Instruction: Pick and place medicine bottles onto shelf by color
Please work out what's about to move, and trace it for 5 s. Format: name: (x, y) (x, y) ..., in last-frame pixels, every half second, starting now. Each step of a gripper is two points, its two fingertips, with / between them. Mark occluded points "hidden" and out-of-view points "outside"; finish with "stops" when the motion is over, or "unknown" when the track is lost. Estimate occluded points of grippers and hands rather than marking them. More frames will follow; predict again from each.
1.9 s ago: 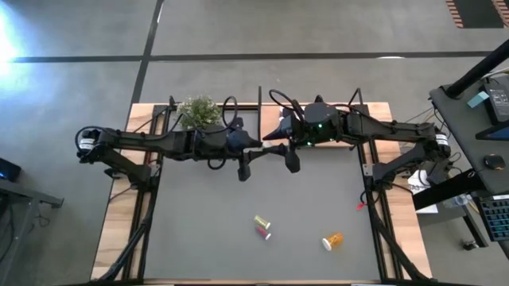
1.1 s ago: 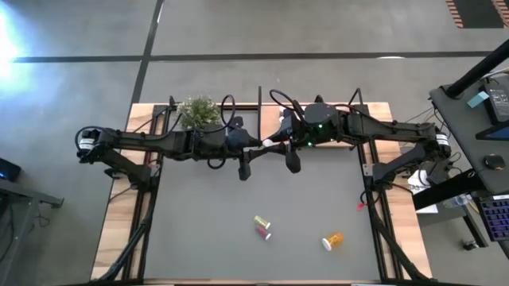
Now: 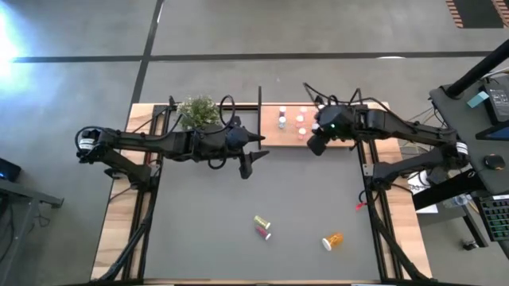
small yellow bottle: (316, 129) hidden hidden hidden hidden hidden hidden hidden hidden hidden (336, 127)
robot's right gripper: (312, 130)/(316, 126) (331, 130)/(337, 129) (333, 129)/(338, 130) (333, 132)/(338, 133) (335, 129)/(340, 130) (334, 126)/(339, 127) (333, 126)/(339, 127) (329, 129)/(339, 130) (325, 134)/(335, 136) (321, 143)/(330, 145) (312, 168)/(319, 166)

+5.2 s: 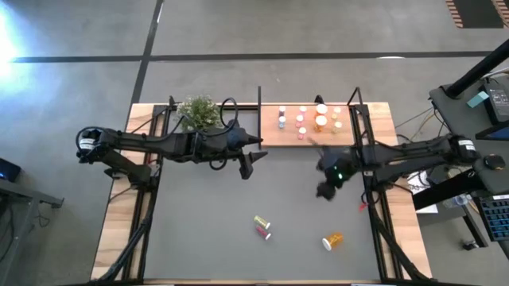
large orange bottle: (332, 241) (332, 241) (332, 241) hidden hidden hidden (305, 181) (285, 157) (280, 149) (278, 146) (276, 143)
robot's left gripper: (263, 140)/(267, 151) (263, 149)/(268, 158) (261, 170)/(266, 178) (256, 180)/(261, 188) (256, 179)/(261, 188) (255, 181)/(260, 189) (258, 169)/(263, 179) (262, 142)/(268, 153) (262, 138)/(268, 150) (263, 137)/(269, 149) (269, 147)/(272, 161)
robot's right gripper: (315, 195)/(320, 190) (332, 232)/(326, 222) (335, 248)/(328, 237) (333, 247)/(327, 237) (332, 245)/(327, 235) (329, 242)/(325, 233) (299, 181)/(300, 172) (284, 154)/(286, 143) (275, 148)/(278, 137) (275, 145)/(279, 134) (272, 144)/(277, 133)

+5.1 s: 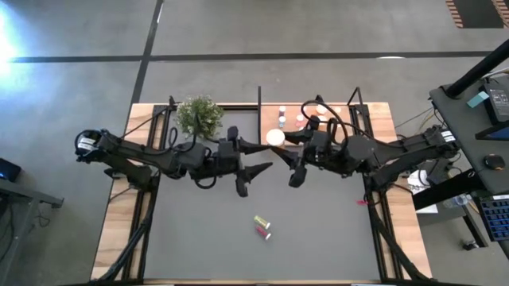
large orange bottle: (275, 142) (270, 149) (264, 152) (265, 152) (266, 160) (268, 167) (268, 173) stops
robot's left gripper: (269, 145)/(272, 159) (269, 142)/(273, 156) (274, 145)/(278, 159) (274, 147)/(277, 157) (274, 146)/(277, 157) (276, 163)/(277, 173) (275, 175)/(275, 185) (274, 176)/(274, 185) (276, 181)/(276, 190) (277, 181)/(276, 190) (277, 177)/(277, 186)
robot's right gripper: (272, 145)/(276, 134) (267, 151)/(270, 140) (261, 154)/(264, 143) (262, 154)/(265, 143) (272, 159)/(277, 141) (286, 168)/(290, 150) (275, 171)/(278, 152) (277, 177)/(277, 158) (269, 180)/(270, 162) (265, 181)/(265, 164) (266, 180)/(266, 167)

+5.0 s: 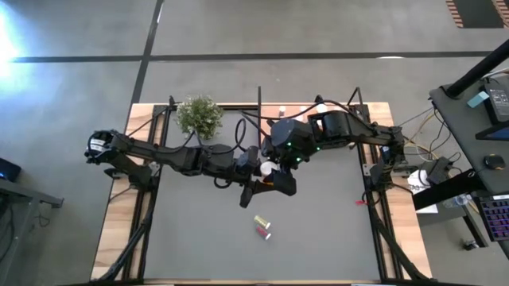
large orange bottle: (268, 173) (270, 168) (286, 149) (305, 137) hidden hidden hidden hidden hidden hidden hidden
robot's left gripper: (277, 177)/(277, 186) (278, 171)/(278, 181) (278, 159)/(279, 172) (274, 153)/(277, 165) (273, 149)/(276, 161) stops
robot's right gripper: (266, 180)/(266, 167) (268, 173)/(268, 162) (282, 155)/(284, 145) (303, 141)/(307, 131) (310, 145)/(317, 139) (317, 140)/(326, 139) (317, 137)/(326, 136) (316, 131)/(325, 130) (312, 132)/(321, 131) stops

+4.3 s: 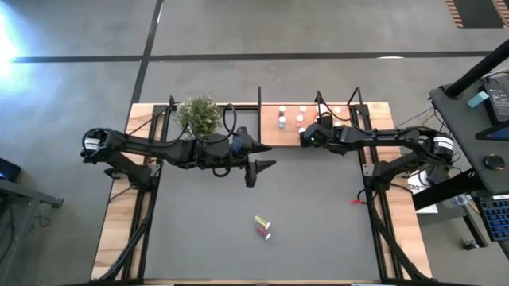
small yellow bottle: (262, 222) (262, 222) (262, 222) (262, 222) (262, 222) (262, 222) (262, 222) (262, 222) (262, 222) (267, 215) (278, 198)
robot's left gripper: (272, 147)/(275, 159) (272, 147)/(275, 159) (272, 147)/(275, 159) (269, 154)/(272, 166) (268, 178)/(270, 190) (262, 209)/(259, 222) (261, 211)/(259, 223) (263, 209)/(260, 221) (264, 212)/(261, 222) (264, 213)/(263, 217) (278, 193)/(278, 199)
robot's right gripper: (312, 133)/(321, 131) (311, 135)/(322, 132) (312, 139)/(326, 135) (315, 155)/(330, 151) (310, 184)/(321, 175) (307, 217)/(314, 204) (305, 222)/(313, 208) (304, 222)/(312, 209) (304, 222)/(312, 209) (305, 222)/(312, 208) (300, 217)/(302, 200)

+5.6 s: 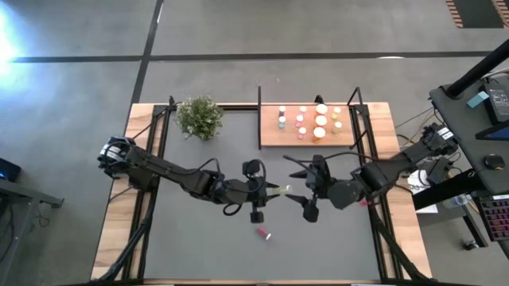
small yellow bottle: (282, 190) (282, 188) (282, 187) (282, 187) (288, 179) (300, 165) hidden hidden hidden hidden hidden
robot's left gripper: (279, 187)/(280, 193) (280, 184)/(281, 190) (280, 184)/(281, 189) (280, 184)/(281, 189) (280, 182)/(281, 191) (277, 174)/(279, 187) (271, 159)/(274, 171) (264, 150)/(268, 162) (264, 146)/(267, 157) stops
robot's right gripper: (286, 194)/(290, 176) (284, 193)/(288, 177) (284, 190)/(287, 179) (285, 188)/(286, 182) (285, 187)/(286, 181) (298, 167)/(301, 162) (332, 143)/(337, 140) (331, 140)/(336, 138) (333, 135)/(338, 133) stops

